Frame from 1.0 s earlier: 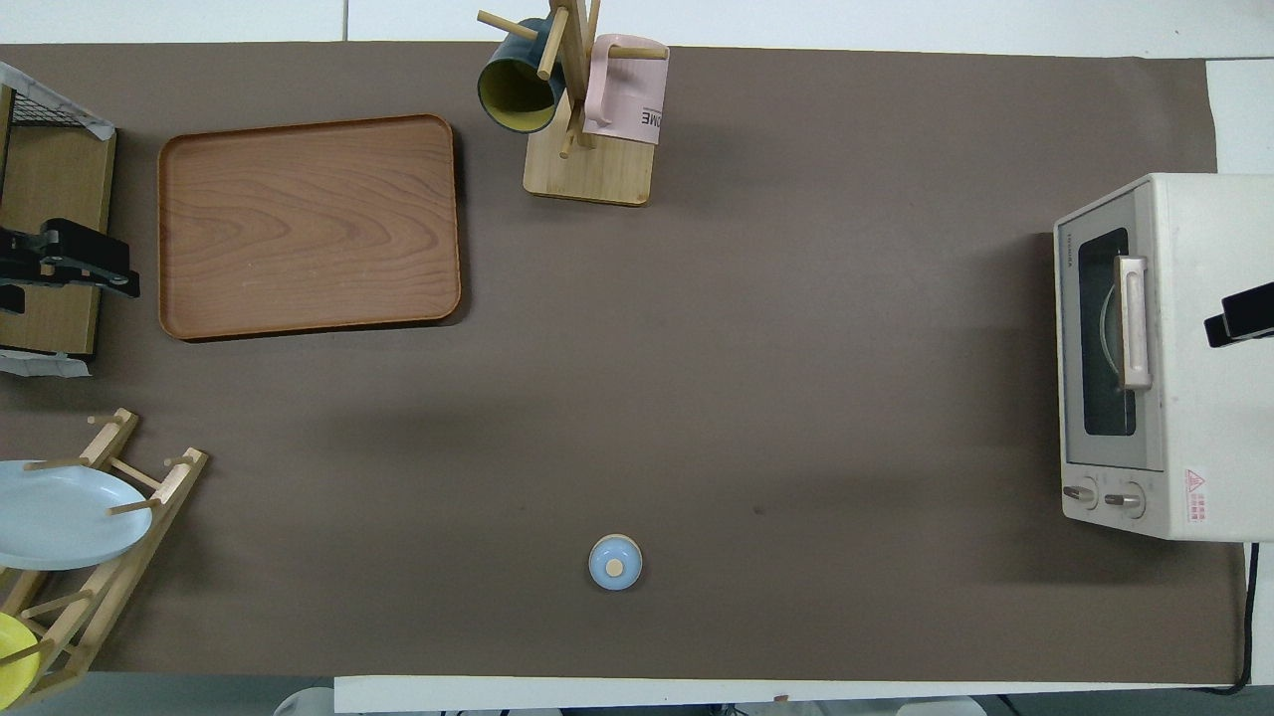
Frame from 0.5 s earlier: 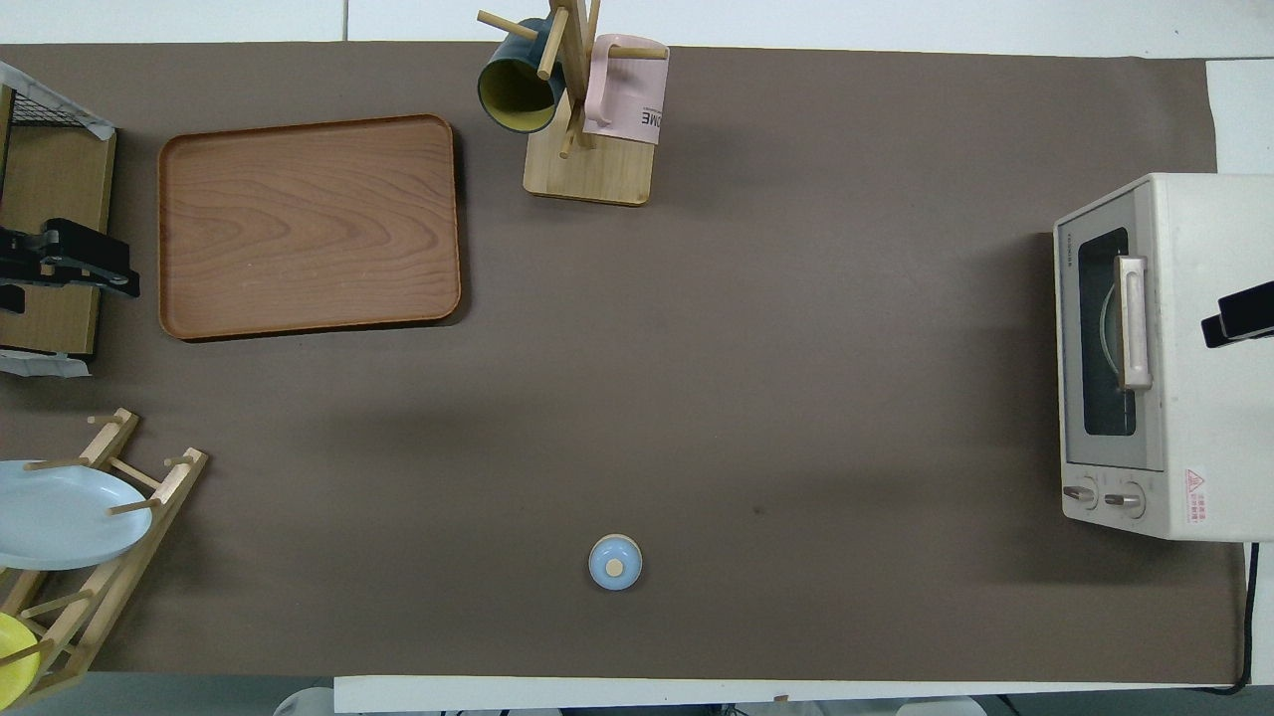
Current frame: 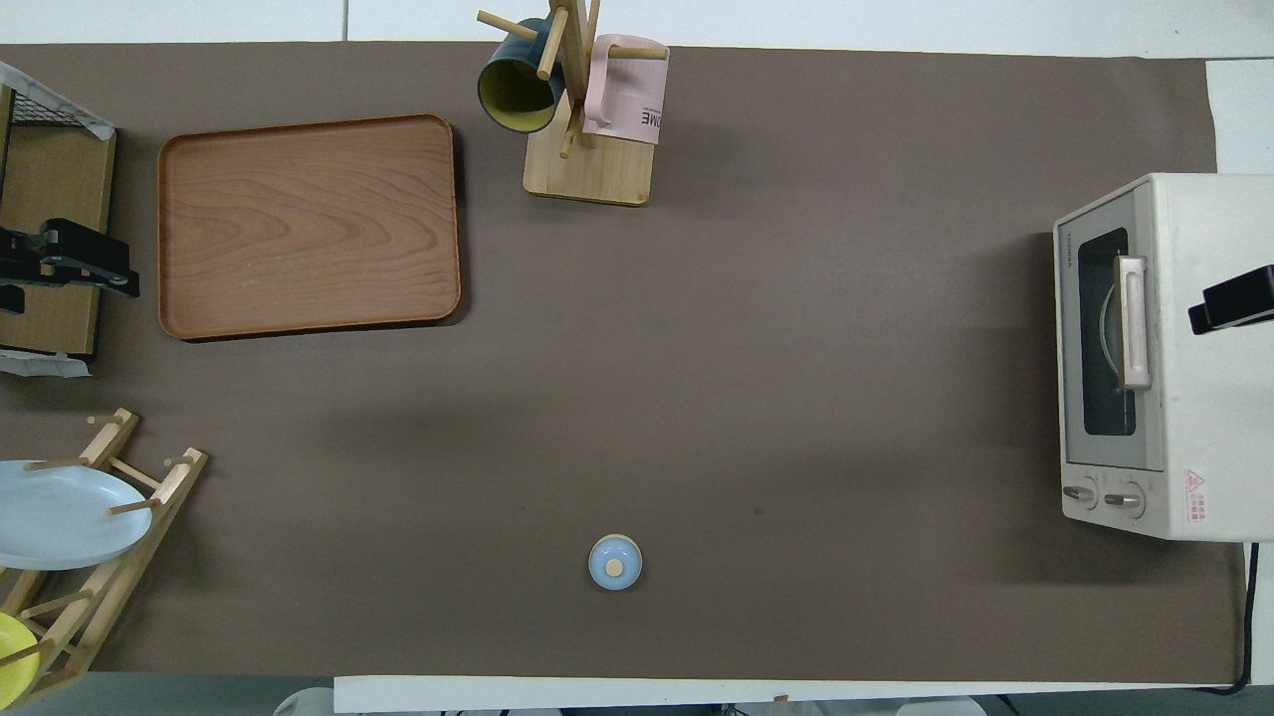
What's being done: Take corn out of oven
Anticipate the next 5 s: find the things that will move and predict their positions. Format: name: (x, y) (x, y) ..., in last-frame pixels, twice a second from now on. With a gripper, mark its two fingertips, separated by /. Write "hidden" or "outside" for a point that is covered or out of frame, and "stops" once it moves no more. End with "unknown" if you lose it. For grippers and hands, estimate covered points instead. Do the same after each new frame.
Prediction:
toaster oven door: (1107, 330) (1107, 330) (1107, 330) (1101, 330) (1047, 333) (1008, 339) (998, 342) stops
robot's right gripper: outside/(1199, 322) (1160, 321)/(1157, 321) (1138, 322)/(1137, 322) (1130, 321)/(1129, 321) (999, 304)/(998, 305) (922, 303)/(922, 303) (901, 290)/(900, 290) (965, 290)/(927, 287) (1033, 308)/(986, 303) (1025, 315)/(1007, 316) (934, 294)/(931, 294)

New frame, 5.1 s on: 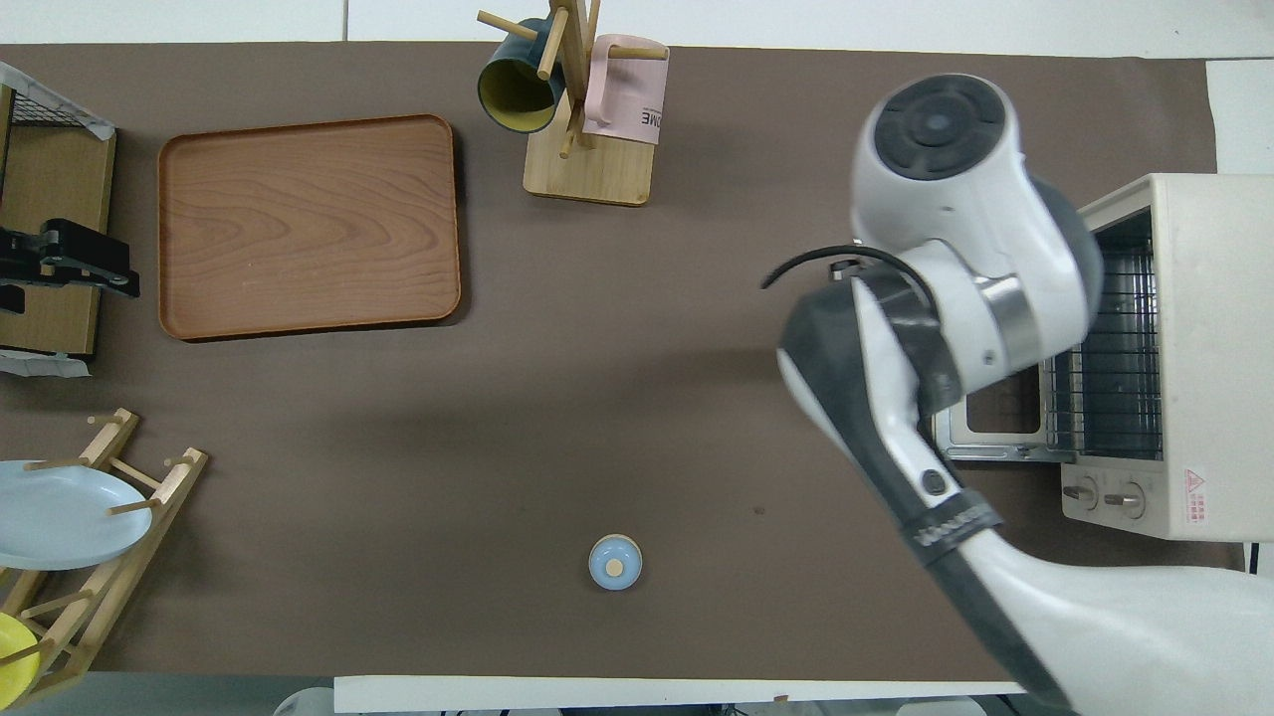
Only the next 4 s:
toaster oven door: (997, 342) (997, 342) (997, 342) (997, 342) (997, 342) (997, 342) (1002, 341) (1033, 336) (1096, 331)
light green plate: hidden (688, 326) (627, 345) (611, 350) (611, 350) (608, 346) stops
yellow corn cob: hidden (694, 326) (623, 347) (605, 352) (605, 352) (576, 342) (438, 282) (295, 214) (306, 216)
robot's left gripper: (124, 283)/(15, 298) (128, 283)/(19, 298) (132, 287)/(24, 301) (294, 310)/(205, 322) (619, 343)/(547, 362) (611, 318)/(571, 330) (414, 255)/(370, 264) (312, 187)/(253, 199) (11, 257)/outside
robot's right gripper: (891, 290)/(888, 291) (602, 317)/(599, 317) (537, 330)/(530, 328) (587, 269)/(536, 253) (861, 286)/(829, 281) (893, 327)/(892, 327) (918, 322)/(917, 322) (992, 289)/(991, 289) (1094, 299)/(1089, 301)

